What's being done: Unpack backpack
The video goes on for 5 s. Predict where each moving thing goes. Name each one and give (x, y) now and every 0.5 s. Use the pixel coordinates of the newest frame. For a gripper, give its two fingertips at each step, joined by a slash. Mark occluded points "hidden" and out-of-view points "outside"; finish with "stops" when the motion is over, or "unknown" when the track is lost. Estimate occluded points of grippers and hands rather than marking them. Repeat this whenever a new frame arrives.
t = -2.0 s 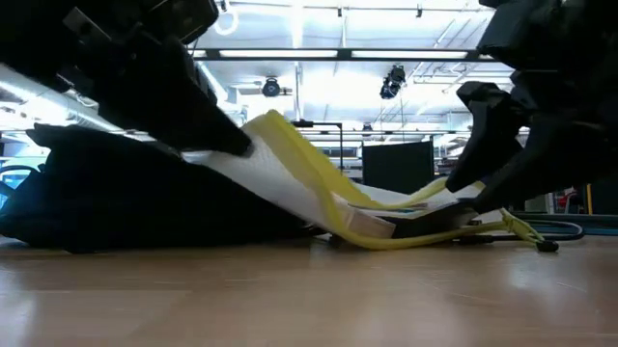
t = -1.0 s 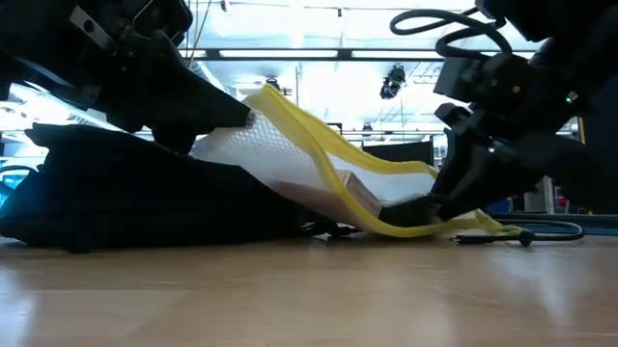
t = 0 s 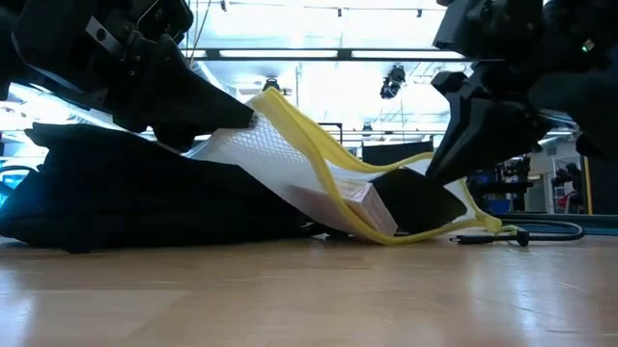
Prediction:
black soft case with gray stripe: (413, 200) (417, 205) (413, 180) (407, 149) (510, 146) (594, 168) (602, 190) (600, 207) (601, 214) stops
pink playing card box: (346, 206) (344, 206) (345, 207) (346, 208) (380, 221) (397, 226) stops
robot's right gripper: (434, 180)/(433, 179) (431, 217)/(414, 196) (399, 205)/(397, 198) (419, 134)/(419, 133) (579, 70)/(578, 70) outside outside outside/(598, 143) (488, 128)/(459, 132) (453, 189)/(433, 187) (412, 209)/(407, 204)

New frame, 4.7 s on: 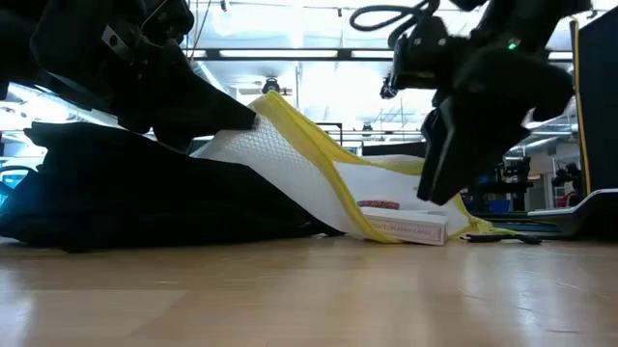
pink playing card box: (398, 226) (403, 225) (408, 225) (441, 203) (548, 207) (579, 238) (581, 246) stops
red patterned small item: (379, 211) (377, 211) (376, 212) (377, 216) (377, 214) (377, 213) (377, 213) (378, 221) (377, 224) hidden hidden
robot's right gripper: (435, 203)/(423, 199) (404, 211)/(400, 205) (414, 263)/(408, 247) (446, 206)/(429, 209) outside/(576, 219) outside/(576, 228) (450, 179)/(415, 177) (395, 184)/(384, 177) (378, 219)/(364, 205) (381, 221)/(367, 210) (376, 250)/(366, 242)

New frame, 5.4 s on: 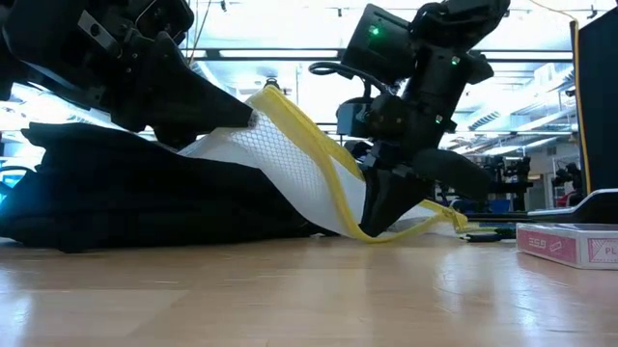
black pen: hidden hidden hidden (377, 232) (400, 222) (409, 221) (410, 222) (412, 223) (419, 201) (426, 180) (433, 159)
white charger: (411, 227) (413, 227) (405, 227) (419, 222) (441, 222) (445, 222) (445, 222) (445, 222) (441, 222) (436, 222) (432, 223)
robot's right gripper: (377, 249)/(376, 248) (373, 236)/(362, 228) (370, 261)/(356, 253) (364, 249)/(364, 249) (374, 208)/(374, 208) (393, 208)/(393, 208) (394, 212)/(385, 209) (405, 218)/(381, 209) (397, 240)/(386, 235) (403, 231)/(402, 231) (432, 180)/(431, 180)

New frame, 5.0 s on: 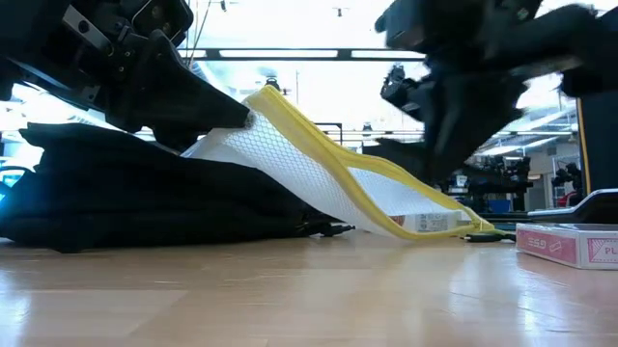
white mesh pouch with yellow trim: (322, 170) (322, 170) (322, 170) (317, 167) (310, 163) (313, 168) (319, 176) (321, 180) (326, 173) (323, 206) (317, 172)
black pen: (433, 159) (477, 188) (522, 218) (527, 230) (522, 238) stops
white charger: (432, 223) (432, 223) (432, 223) (426, 223) (419, 224) (411, 224) (403, 225) (400, 226) (405, 226) hidden (400, 226)
red patterned small item: (389, 223) (389, 223) (389, 223) (385, 223) (380, 223) (373, 221) (365, 220) (362, 219) hidden hidden hidden
black backpack: (140, 193) (140, 193) (140, 193) (140, 193) (140, 193) (130, 193) (116, 193) (111, 193) stops
robot's left gripper: (253, 122)/(253, 122) (253, 122)/(253, 122) (253, 122)/(253, 122) (253, 121)/(253, 121) (252, 111)/(252, 111) (247, 40)/(247, 40) outside (312, 124)/(315, 119) (298, 176)/(302, 176) (297, 195)/(299, 192) (349, 144)/(354, 139)
robot's right gripper: (432, 180)/(431, 180) (554, 196)/(553, 196) (555, 212)/(546, 211) (482, 172)/(455, 173) (400, 214)/(396, 211) (398, 203)/(397, 197) (426, 215)/(423, 206) (424, 212)/(421, 205) (409, 204)/(413, 197) (419, 213)/(422, 208) (385, 200)/(387, 196)

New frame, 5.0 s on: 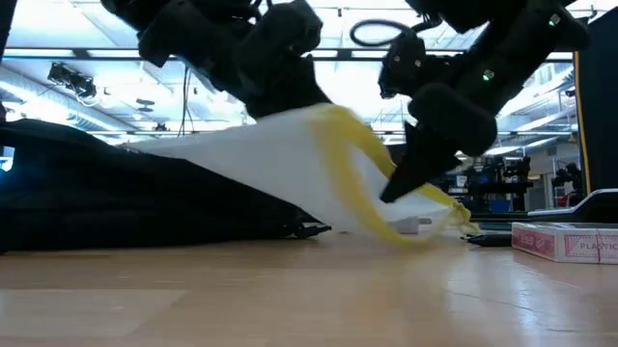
white mesh pouch with yellow trim: (317, 172) (311, 181) (304, 189) (299, 197) (302, 198) (313, 191) (324, 184) (328, 181) stops
red patterned small item: hidden hidden hidden (358, 229) (360, 229) (362, 224) (364, 218) stops
robot's left gripper: (349, 144)/(354, 139) (374, 130)/(377, 121) (355, 157)/(361, 152) (348, 195)/(356, 196) (339, 209)/(342, 210) (375, 158)/(375, 158) (385, 118)/(385, 118) (367, 158)/(367, 158) (353, 146)/(353, 146) (341, 156)/(341, 156) (359, 201)/(359, 201)
robot's right gripper: (385, 200)/(387, 196) (366, 183)/(368, 182) (366, 181)/(366, 180) (364, 179)/(365, 179) (377, 189)/(378, 188) (394, 202)/(394, 201) (412, 201)/(414, 198) (414, 201)/(415, 198) (412, 200)/(414, 197) (398, 194)/(401, 192) (406, 200)/(408, 198)

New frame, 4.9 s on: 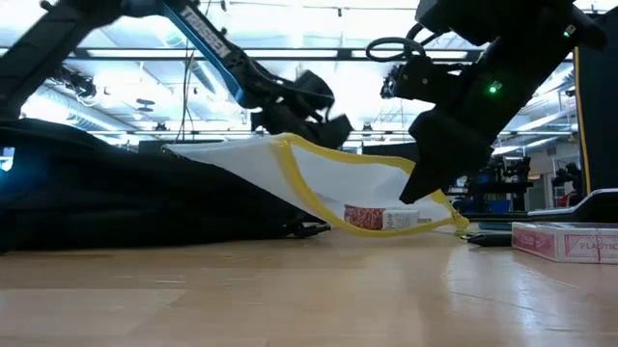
white mesh pouch with yellow trim: (328, 181) (359, 181) (406, 156) (396, 181) (387, 207) (385, 216) (394, 203) (396, 205) (386, 191) (379, 196) (381, 241)
robot's left gripper: (357, 195)/(357, 195) (353, 218)/(353, 218) (359, 230)/(359, 230) (367, 168)/(367, 168) (384, 169)/(384, 169) (382, 191)/(382, 191) (393, 201)/(393, 201) (398, 203)/(398, 203) (395, 218)/(395, 218) (396, 212)/(396, 212) (351, 198)/(351, 198)
robot's right gripper: (405, 199)/(407, 197) (430, 207)/(432, 204) (437, 210)/(438, 207) (434, 198)/(433, 196) (441, 207)/(432, 200) (449, 219)/(446, 208) (423, 210)/(423, 197) (415, 206)/(412, 196) (408, 206)/(406, 195) (411, 213)/(408, 204) (456, 226)/(441, 222)

